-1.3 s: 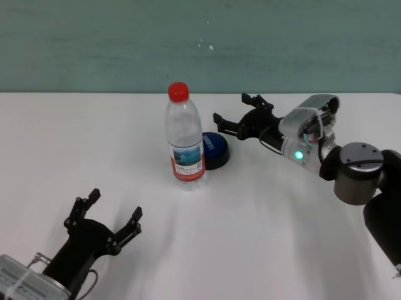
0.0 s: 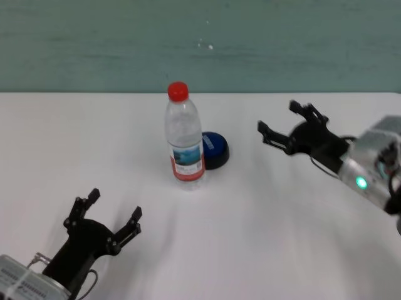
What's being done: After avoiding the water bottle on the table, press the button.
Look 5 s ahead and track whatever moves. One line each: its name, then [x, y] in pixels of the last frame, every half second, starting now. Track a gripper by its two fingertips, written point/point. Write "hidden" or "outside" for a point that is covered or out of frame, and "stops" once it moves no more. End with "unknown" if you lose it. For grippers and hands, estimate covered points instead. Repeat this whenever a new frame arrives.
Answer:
robot's right gripper: [258, 120]/[288, 101] [265, 133]/[297, 114] [263, 148]/[296, 131] [251, 166]/[284, 150] [243, 181]/[274, 161] [244, 183]/[274, 162] [247, 187]/[277, 166] [248, 192]/[278, 171] [249, 188]/[279, 168] [260, 178]/[291, 163] [263, 177]/[294, 162]

